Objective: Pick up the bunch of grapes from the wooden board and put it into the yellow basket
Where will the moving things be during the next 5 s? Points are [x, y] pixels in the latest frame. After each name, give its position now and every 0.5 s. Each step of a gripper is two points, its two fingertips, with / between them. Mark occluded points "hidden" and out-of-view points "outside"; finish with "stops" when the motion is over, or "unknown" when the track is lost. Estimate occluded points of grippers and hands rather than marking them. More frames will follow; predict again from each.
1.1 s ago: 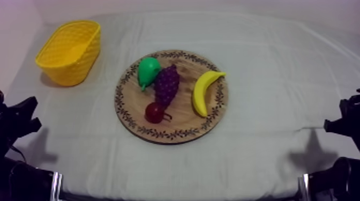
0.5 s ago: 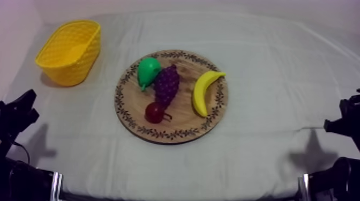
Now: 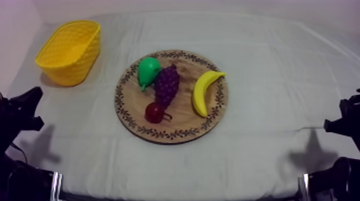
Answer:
robot's left gripper: [42, 95]/[42, 95] [44, 70]/[44, 70] [53, 40]/[53, 40] [100, 24]/[100, 24] [152, 41]/[152, 41] [148, 40]/[175, 42] [152, 48]/[188, 52] [151, 67]/[184, 72] [150, 78]/[181, 83] [148, 83]/[176, 88] [151, 80]/[174, 86]

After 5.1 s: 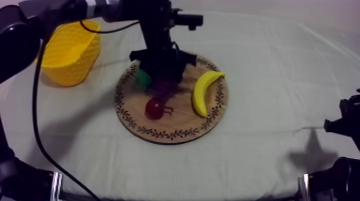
purple bunch of grapes: [168, 80] [170, 50] [141, 24] [96, 12] [67, 18] [63, 31] [72, 44] [75, 54] [71, 58] stops
robot's left gripper: [153, 76]/[176, 82] [165, 42]/[192, 49] [127, 21]/[152, 24] [72, 9]/[93, 7] [42, 17]/[61, 12] [54, 40]/[72, 37] [60, 45]/[81, 41] [50, 44]/[77, 38] [43, 41]/[58, 37] [38, 61]/[39, 61] [36, 97]/[36, 97]

